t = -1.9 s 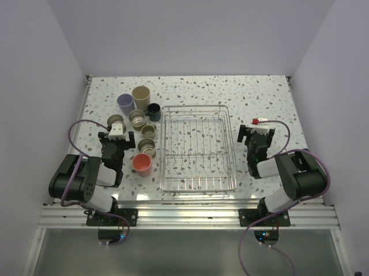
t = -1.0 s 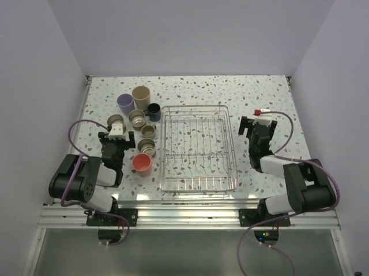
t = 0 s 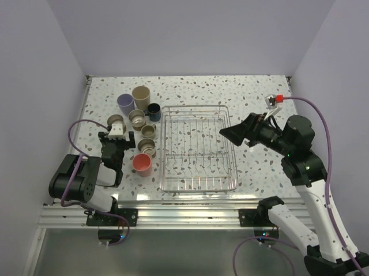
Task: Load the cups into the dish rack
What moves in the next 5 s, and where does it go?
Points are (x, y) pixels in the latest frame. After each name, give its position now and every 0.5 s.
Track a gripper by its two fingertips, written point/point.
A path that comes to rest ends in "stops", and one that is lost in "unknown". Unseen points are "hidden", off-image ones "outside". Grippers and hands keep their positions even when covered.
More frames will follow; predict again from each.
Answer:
cream cup with brown band: (116, 124) (116, 124) (116, 124) (116, 125) (119, 125) (118, 124) (123, 82) (143, 79) (162, 78) stops
robot's left gripper: (110, 131)/(130, 131) (94, 104)/(114, 99) (97, 100)/(109, 96) (103, 131)/(112, 127) (109, 129)/(112, 128) (109, 125)/(109, 125) (114, 82)/(115, 82) (155, 79)/(155, 79) stops
robot's right gripper: (221, 130)/(233, 128) (217, 139)/(226, 140) (214, 138)/(223, 140) (214, 138)/(223, 139) (214, 139)/(224, 140) (212, 125)/(221, 127) (202, 87)/(204, 94) (172, 81)/(171, 89) (169, 83)/(171, 89) (166, 73)/(169, 79) (165, 71)/(167, 76)

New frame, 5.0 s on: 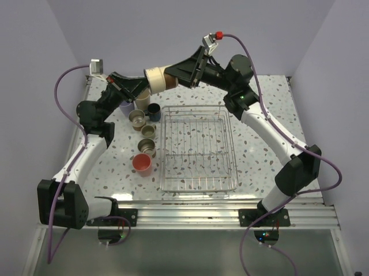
cream cup with brown band: (161, 79) (161, 80) (185, 79) (213, 110) (216, 120) stops
robot's left gripper: (153, 77)/(153, 77) (153, 79)/(153, 79) (142, 84)/(148, 80) (118, 112)/(132, 106) (119, 130)/(132, 124) (120, 132)/(133, 128) (121, 131)/(134, 127) (121, 132)/(134, 127) (121, 125)/(133, 120) (124, 124)/(131, 121) (123, 115)/(123, 115)
robot's right gripper: (165, 71)/(167, 76) (165, 71)/(167, 77) (184, 71)/(192, 77) (211, 102)/(227, 103) (213, 114)/(229, 113) (210, 119)/(224, 117) (210, 118)/(225, 116) (206, 115)/(226, 111) (214, 105)/(237, 104) (223, 121)/(246, 120) (222, 119)/(245, 117)

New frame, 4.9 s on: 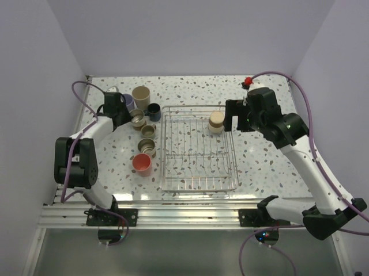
cream cup with brown band: (137, 119) (138, 96) (141, 87) (145, 92) (149, 91) (172, 90) (188, 103) (198, 117) (200, 120) stops
robot's left gripper: (129, 118)/(129, 118) (119, 94)/(119, 94) (131, 86)/(131, 86) (135, 91)/(135, 91) (140, 90)/(140, 90) (136, 98)/(141, 92) (123, 117)/(132, 110) (121, 118)/(131, 112) stops
robot's right gripper: (224, 123)/(247, 121) (189, 99)/(205, 101) (156, 88)/(164, 96) (150, 83)/(155, 92) (150, 83)/(154, 90) (167, 82)/(172, 90) (189, 90)/(204, 90) (193, 115)/(207, 111) stops

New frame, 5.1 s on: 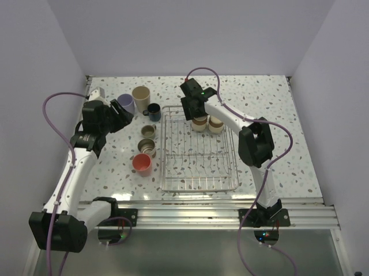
dark blue mug: (153, 112) (153, 112) (153, 112) (153, 112) (154, 112) (152, 102) (147, 84) (150, 81) (150, 81) stops
robot's left gripper: (122, 120)/(132, 115) (123, 112)/(133, 106) (132, 105)/(140, 101) (141, 107)/(148, 105) (146, 107)/(151, 106) (149, 108)/(149, 108) (143, 93)/(143, 93) (140, 80)/(140, 80) (141, 81)/(141, 81) stops
robot's right gripper: (193, 118)/(208, 113) (189, 115)/(208, 109) (197, 97)/(220, 94) (214, 125)/(237, 123) (217, 130)/(240, 128) (217, 130)/(240, 128) (205, 111)/(228, 110) (157, 87)/(170, 93) (152, 84)/(162, 90) (153, 80)/(164, 84) (151, 79)/(163, 84)

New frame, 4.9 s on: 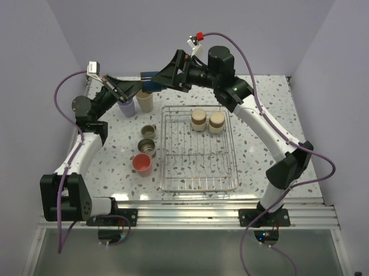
dark blue mug: (153, 82) (152, 81) (152, 83) (172, 88) (182, 106) (180, 115) (182, 117) (183, 120) (184, 123) stops
robot's left gripper: (144, 81)/(144, 81) (145, 80)/(145, 80) (145, 84)/(146, 80) (120, 95)/(129, 89) (116, 113)/(127, 107) (116, 117)/(126, 112) (116, 119)/(127, 114) (116, 120)/(127, 115) (116, 120)/(127, 115) (117, 121)/(128, 117) (127, 138)/(138, 134)
robot's right gripper: (151, 79)/(163, 84) (153, 77)/(161, 82) (153, 80)/(160, 85) (173, 82)/(185, 85) (177, 106)/(191, 103) (175, 111)/(188, 106) (177, 115)/(189, 111) (177, 118)/(190, 115) (176, 118)/(192, 114) (172, 117)/(191, 113) (176, 101)/(198, 97)

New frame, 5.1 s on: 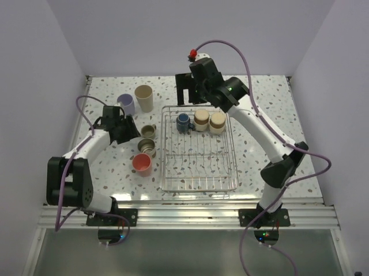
small gray-beige mug: (148, 132) (151, 130) (151, 130) (152, 129) (148, 111) (150, 90) (148, 90) (150, 91) (150, 96) (160, 108) (172, 124)
robot's left gripper: (129, 139)/(139, 135) (133, 133)/(142, 129) (136, 128)/(144, 125) (146, 129)/(146, 129) (141, 110)/(141, 110) (146, 93)/(146, 93) (146, 92)/(146, 92) (150, 93)/(150, 93) (153, 97)/(151, 95) (136, 111)/(140, 103) (119, 128)/(130, 120)
robot's right gripper: (179, 98)/(202, 95) (185, 111)/(207, 107) (185, 111)/(207, 107) (190, 111)/(212, 108) (177, 104)/(198, 101) (150, 93)/(163, 92) (148, 89)/(160, 88) (147, 92)/(156, 91) (148, 96)/(157, 95) (162, 94)/(176, 92) (167, 124)/(182, 122)

